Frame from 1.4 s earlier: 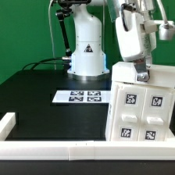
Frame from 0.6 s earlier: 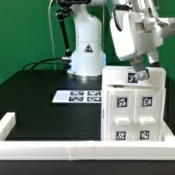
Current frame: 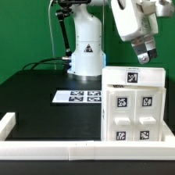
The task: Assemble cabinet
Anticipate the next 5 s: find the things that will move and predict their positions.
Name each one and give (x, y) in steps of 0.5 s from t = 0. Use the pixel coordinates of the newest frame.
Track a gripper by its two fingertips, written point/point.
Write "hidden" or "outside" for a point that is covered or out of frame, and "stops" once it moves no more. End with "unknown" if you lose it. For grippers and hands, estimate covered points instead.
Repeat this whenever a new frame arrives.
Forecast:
white rectangular cabinet top: (134, 77) (134, 77) (134, 77) (134, 77) (134, 77) (134, 77) (134, 77) (134, 76) (135, 76) (138, 76) (140, 76)
white cabinet body with two doors: (133, 117) (133, 117) (133, 117) (133, 117) (133, 117) (133, 117) (133, 117) (133, 117) (134, 116) (135, 116) (137, 115)
gripper: (152, 58)/(146, 62) (139, 62)/(154, 61) (131, 62)/(160, 57) (121, 63)/(161, 56) (122, 61)/(160, 54) (126, 64)/(147, 58) (135, 75)/(140, 70) (135, 81)/(140, 76) (132, 81)/(141, 76) (128, 80)/(148, 76) (125, 80)/(151, 77)

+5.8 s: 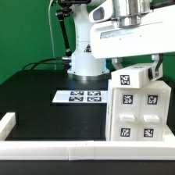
gripper: (126, 78)/(150, 77) (127, 78)/(147, 78) (132, 78)/(139, 79) (139, 76)/(135, 81) (142, 76)/(134, 82) (145, 64)/(138, 67) (140, 64)/(145, 65) (133, 63)/(159, 59) (124, 66)/(163, 58) (124, 69)/(160, 59) (129, 73)/(150, 64)

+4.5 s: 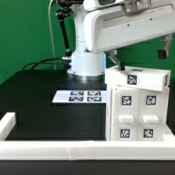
white cabinet body with two doors: (137, 115) (137, 115) (137, 115) (134, 116) (135, 116) (138, 117) (138, 117) (138, 116) (138, 116) (135, 115) (133, 115)
gripper: (124, 69)/(160, 59) (129, 73)/(150, 64) (127, 81)/(146, 71) (125, 80)/(141, 72) (123, 78)/(148, 73) (124, 78)/(152, 75) (125, 77)/(151, 76) (131, 76)/(149, 76) (135, 75)/(147, 77) (142, 74)/(140, 77) (143, 72)/(138, 77)

